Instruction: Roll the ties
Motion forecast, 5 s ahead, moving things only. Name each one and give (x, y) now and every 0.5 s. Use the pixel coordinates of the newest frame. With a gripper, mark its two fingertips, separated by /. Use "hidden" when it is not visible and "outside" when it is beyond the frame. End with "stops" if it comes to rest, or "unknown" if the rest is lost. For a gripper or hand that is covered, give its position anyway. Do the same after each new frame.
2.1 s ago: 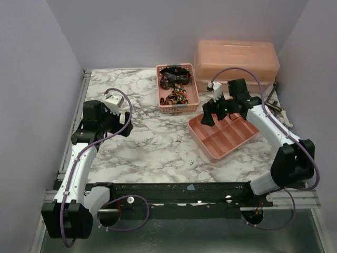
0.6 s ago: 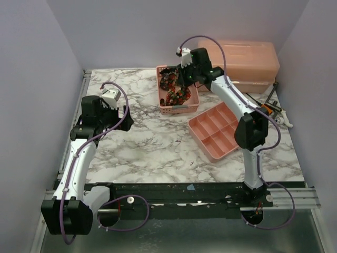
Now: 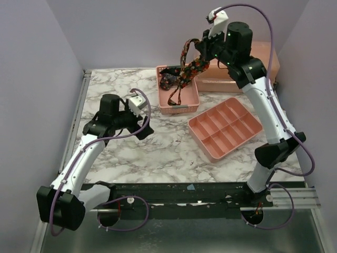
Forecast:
orange floral tie: (189, 71) (228, 60) (254, 63) (251, 62) (250, 64) (232, 68) (202, 76) (189, 93) (191, 113) (191, 113) (195, 114)
pink divided tray: (225, 129) (225, 129) (225, 129) (195, 129) (137, 119) (107, 107) (102, 102) (100, 100) stops
pink perforated basket: (177, 88) (177, 88) (177, 88) (175, 85) (170, 81) (167, 81) stops
dark patterned tie: (174, 77) (174, 77) (174, 77) (173, 76) (168, 73) (165, 72) stops
robot's left gripper: (142, 118)/(153, 130) (181, 118)/(188, 135) (197, 123)/(205, 139) (169, 130)/(177, 145) (102, 123)/(113, 136) (68, 96)/(84, 108) (97, 99)/(113, 110) (107, 109)/(121, 121) (136, 130)/(142, 148) (162, 133)/(164, 148) (160, 138)/(160, 138)
robot's right gripper: (199, 44)/(199, 44) (270, 16)/(270, 16) (278, 24)/(278, 24) (276, 26)/(276, 26) (273, 28)/(273, 28) (264, 32)/(264, 32) (205, 51)/(205, 51) (202, 88)/(211, 86) (209, 123)/(223, 116) (214, 129)/(225, 124) (226, 127)/(226, 127)

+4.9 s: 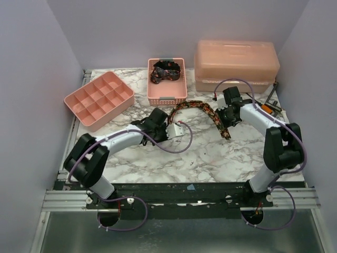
orange floral tie: (196, 111) (187, 129) (189, 138) (189, 138) (191, 138) (195, 137) (198, 136) (200, 136) (202, 136) stops
robot's left gripper: (161, 139)/(161, 139) (131, 128)/(131, 129) (121, 126)/(125, 136) (118, 119)/(127, 136) (140, 136)/(144, 153) (114, 121)/(124, 136) (114, 114)/(122, 130) (138, 129)/(140, 148) (138, 125)/(138, 138) (139, 136)/(139, 136) (136, 133)/(136, 135)
robot's right gripper: (223, 127)/(224, 127) (246, 123)/(246, 122) (242, 137)/(250, 130) (232, 118)/(247, 109) (223, 141)/(235, 134) (228, 141)/(239, 134) (241, 139)/(250, 132) (242, 140)/(250, 132) (242, 140)/(249, 133) (248, 140)/(254, 135) (250, 136)/(254, 133)

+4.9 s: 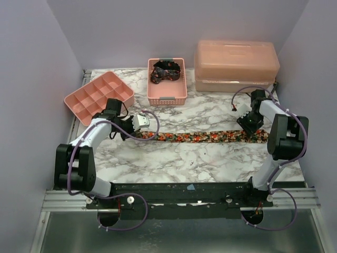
orange floral tie: (203, 137) (203, 136) (201, 136) (201, 136) (203, 136) (212, 135) (219, 135) stops
robot's left gripper: (137, 134)/(137, 135) (132, 130)/(135, 140) (139, 121)/(147, 131) (141, 129)/(151, 127) (136, 133)/(147, 129) (132, 122)/(144, 123) (116, 102)/(132, 105) (111, 103)/(128, 105) (113, 106)/(128, 107) (110, 108)/(124, 107) (111, 108)/(125, 107)
robot's right gripper: (250, 137)/(254, 133) (247, 136)/(254, 129) (235, 119)/(243, 114) (230, 137)/(237, 134) (235, 137)/(242, 134) (247, 132)/(257, 126) (227, 83)/(238, 77) (159, 125)/(164, 127) (144, 136)/(149, 141) (143, 137)/(149, 143) (139, 133)/(146, 139)

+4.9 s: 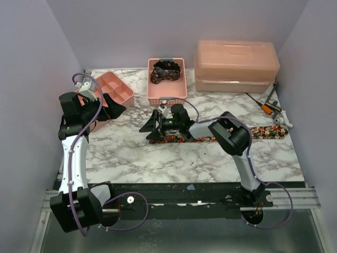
orange floral tie: (219, 135) (219, 135) (219, 135) (219, 135) (219, 135) (219, 135) (223, 136) (229, 139) (233, 142) stops
robot's left gripper: (111, 108)/(125, 107) (112, 109)/(126, 108) (104, 111)/(118, 114) (103, 118)/(117, 125) (123, 121)/(134, 136) (125, 125)/(137, 139) (123, 118)/(136, 133) (128, 118)/(140, 130) (150, 150)/(156, 152) (161, 153)/(166, 154) (169, 152)/(170, 152)
robot's right gripper: (140, 131)/(146, 138) (135, 131)/(142, 134) (192, 113)/(201, 108) (216, 135)/(228, 130) (227, 134)/(241, 134) (226, 129)/(240, 131) (234, 136)/(248, 139) (253, 136)/(268, 139) (251, 122)/(262, 124) (238, 133)/(244, 135) (237, 133)/(243, 135)

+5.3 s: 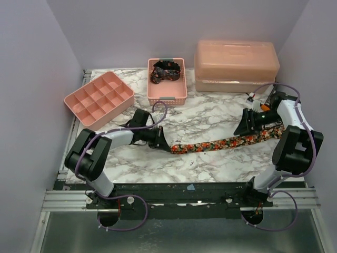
robot's left gripper: (171, 150)/(171, 150) (165, 147)/(166, 147) (161, 148)/(162, 148) (166, 146)/(166, 146) (177, 144)/(177, 144) (180, 144)/(181, 144) (186, 144)/(188, 144) (187, 144)/(188, 144) (174, 133)/(181, 143) (180, 139)/(182, 154) (186, 137)/(189, 151)
robot's right gripper: (234, 134)/(240, 135) (216, 135)/(217, 135) (187, 143)/(187, 143) (181, 148)/(181, 148) (181, 144)/(181, 144) (194, 138)/(200, 138) (193, 142)/(198, 142) (193, 145)/(195, 145) (195, 146)/(195, 146) stops

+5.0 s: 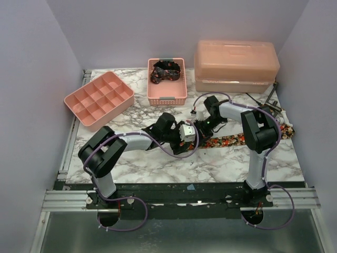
orange floral tie: (237, 140) (237, 140) (237, 140) (239, 141) (241, 142) stops
robot's left gripper: (186, 137)/(189, 151) (188, 144)/(188, 147) (188, 144)/(188, 147) (188, 143)/(188, 147) (188, 143)/(189, 148) (189, 143)/(189, 148) (188, 144)/(189, 149) (188, 142)/(189, 150) (176, 144)/(181, 149) (180, 145)/(183, 153) (183, 141)/(186, 151)
robot's right gripper: (196, 145)/(196, 145) (200, 141)/(203, 141) (247, 128)/(252, 129) (260, 135)/(265, 135) (264, 140)/(271, 141) (234, 120)/(239, 121) (199, 137)/(200, 137) (193, 146)/(194, 146) stops

